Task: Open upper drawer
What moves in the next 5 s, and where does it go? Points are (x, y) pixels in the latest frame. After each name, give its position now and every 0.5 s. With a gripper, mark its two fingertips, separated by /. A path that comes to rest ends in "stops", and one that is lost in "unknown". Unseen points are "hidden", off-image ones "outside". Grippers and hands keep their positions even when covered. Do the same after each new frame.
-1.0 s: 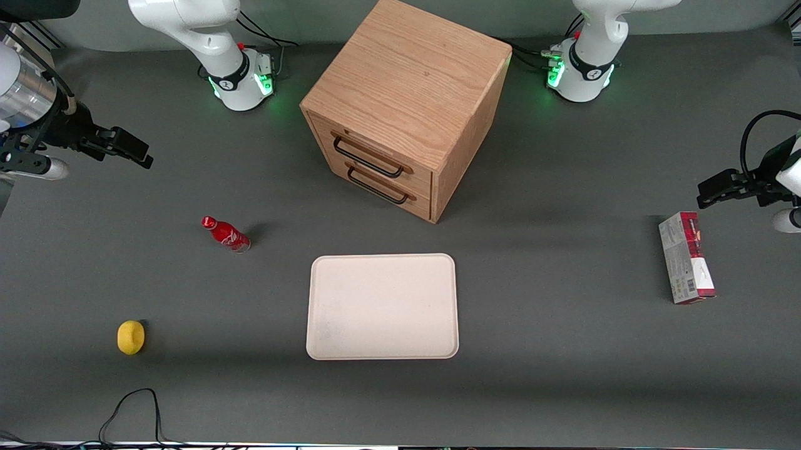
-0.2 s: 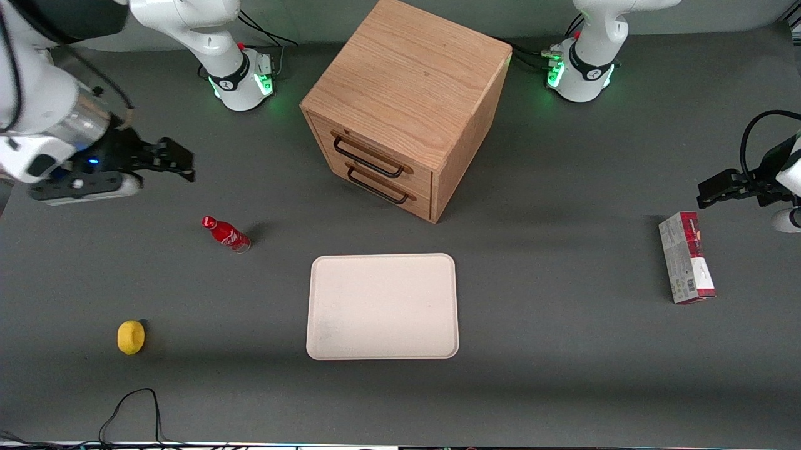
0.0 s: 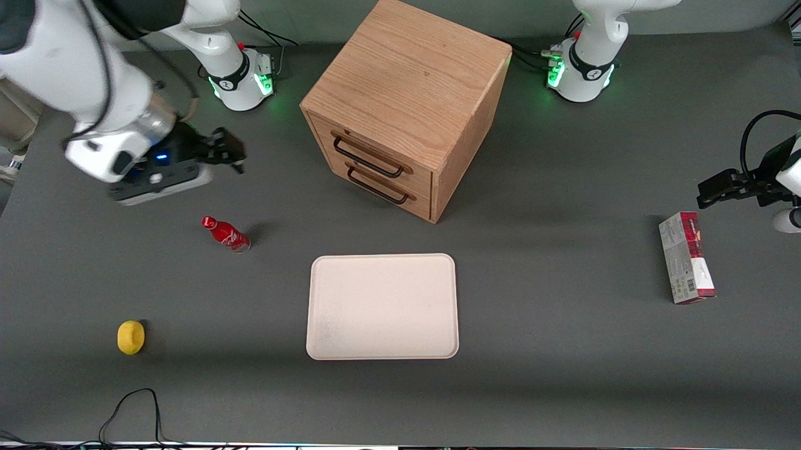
wooden upper drawer with black handle: (403, 108) (403, 108) (403, 108) (403, 108) (403, 108) (403, 108) (400, 111) (394, 121) (379, 145) (364, 168) (350, 190)
gripper: (192, 184)/(239, 170) (270, 180)/(305, 147) (311, 178)/(332, 139) (331, 183)/(347, 145) (344, 189)/(359, 151) (351, 192)/(366, 156) (350, 197)/(365, 161) (336, 213)/(352, 178) (314, 234)/(331, 199) (294, 253)/(313, 217) (270, 277)/(293, 241)

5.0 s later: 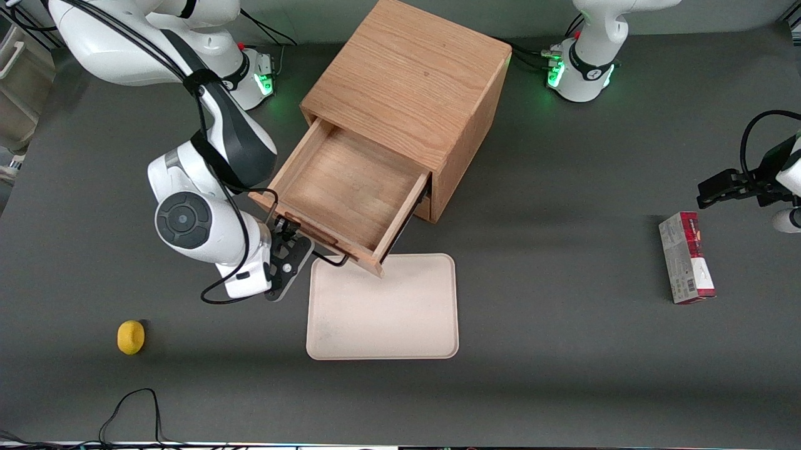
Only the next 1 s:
wooden upper drawer with black handle: (350, 189) (342, 201) (342, 202)
gripper: (272, 275)/(295, 240) (234, 296)/(263, 260) (168, 250)/(216, 230)

